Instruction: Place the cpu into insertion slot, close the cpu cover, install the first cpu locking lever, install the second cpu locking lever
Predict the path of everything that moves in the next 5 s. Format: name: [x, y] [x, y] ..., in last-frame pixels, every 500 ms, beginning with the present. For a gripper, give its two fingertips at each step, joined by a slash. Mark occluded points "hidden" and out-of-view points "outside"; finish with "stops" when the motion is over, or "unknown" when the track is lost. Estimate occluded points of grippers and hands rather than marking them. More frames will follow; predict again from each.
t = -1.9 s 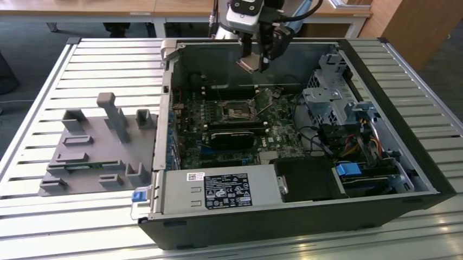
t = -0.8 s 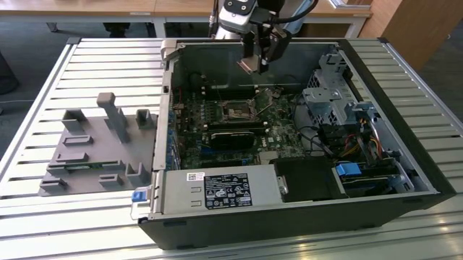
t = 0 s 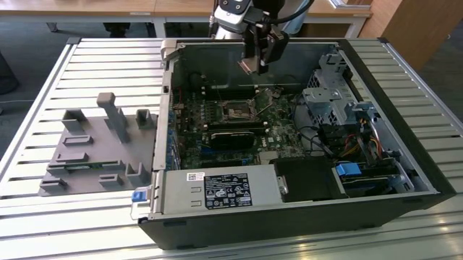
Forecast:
silver CPU chip: [250, 65] [250, 65] [250, 66] [250, 67] [250, 68] [249, 69] [247, 70] [246, 73] [245, 76] stops
gripper: [262, 89]/[250, 75] [262, 90]/[251, 76] [261, 90]/[252, 76] [261, 91]/[253, 76] [260, 92]/[253, 77] [257, 93]/[252, 78] [256, 95]/[250, 80] [255, 98]/[250, 83] [254, 100]/[249, 85] stops

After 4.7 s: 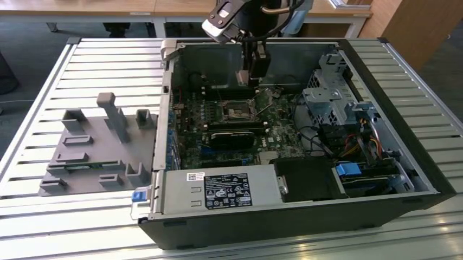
silver CPU chip: [245, 78] [245, 80] [244, 82] [244, 84] [243, 86] [242, 89] [242, 91] [241, 92] [241, 94] stops
gripper: [254, 101]/[249, 87] [254, 104]/[249, 89] [253, 106]/[248, 91] [253, 107]/[248, 93] [252, 110]/[247, 95] [251, 112]/[247, 97] [251, 113]/[247, 99] [251, 115]/[247, 101] [250, 116]/[246, 102] stops

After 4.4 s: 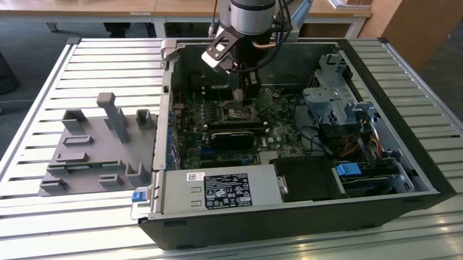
silver CPU chip: [240, 95] [240, 97] [239, 98] [239, 100] [239, 101] [238, 102] [238, 103] [237, 104] stops
gripper: [250, 117]/[245, 103] [249, 119]/[245, 105] [249, 120]/[245, 106] [249, 122]/[245, 108] [248, 123]/[244, 109] [247, 123]/[243, 110] [246, 124]/[243, 110] [245, 124]/[242, 111] stops

